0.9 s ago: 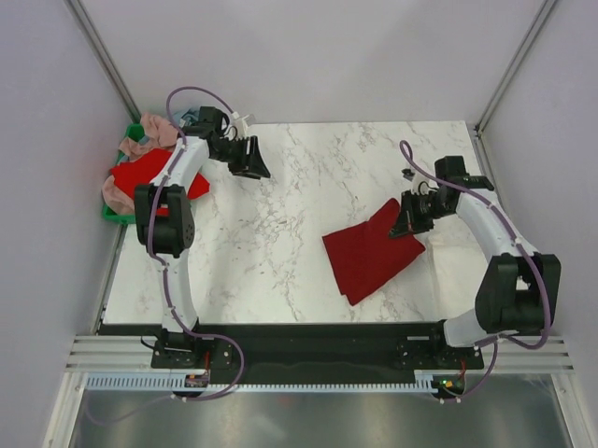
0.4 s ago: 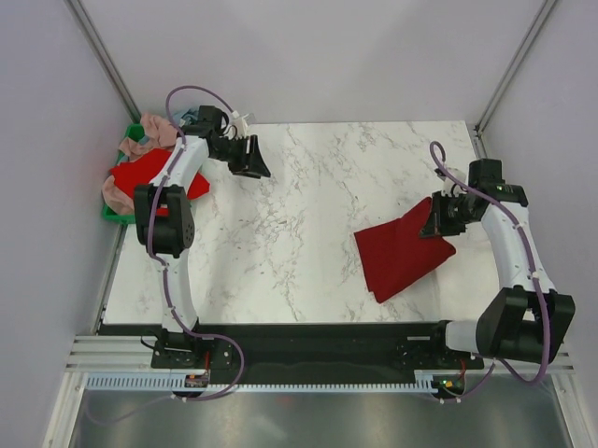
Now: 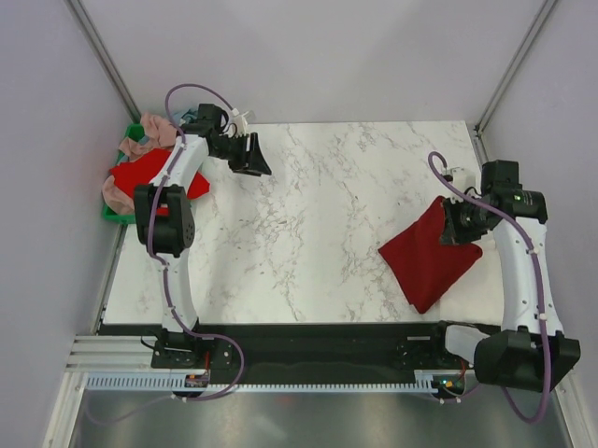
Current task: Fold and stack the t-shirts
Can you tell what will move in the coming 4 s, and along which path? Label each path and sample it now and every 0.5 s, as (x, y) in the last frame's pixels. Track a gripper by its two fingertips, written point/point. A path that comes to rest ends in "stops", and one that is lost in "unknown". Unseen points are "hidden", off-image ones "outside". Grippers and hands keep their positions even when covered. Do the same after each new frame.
folded dark red t-shirt: (430, 257) (437, 274) (448, 273) (458, 277) (467, 280) (475, 283) stops
robot's left gripper: (261, 174)/(270, 173) (263, 175)/(272, 173) (264, 175)/(274, 172) (265, 174)/(275, 171) (266, 174)/(276, 171) (266, 174)/(276, 171) (262, 178)/(274, 175) (236, 155)/(255, 155) (235, 168)/(259, 169)
robot's right gripper: (441, 240)/(441, 240) (453, 257)/(453, 257) (467, 257)/(467, 257) (471, 248)/(471, 248) (496, 262)/(496, 262) (505, 278)/(505, 278) (503, 272)/(539, 280) (439, 220)/(467, 216) (370, 181)/(397, 176)

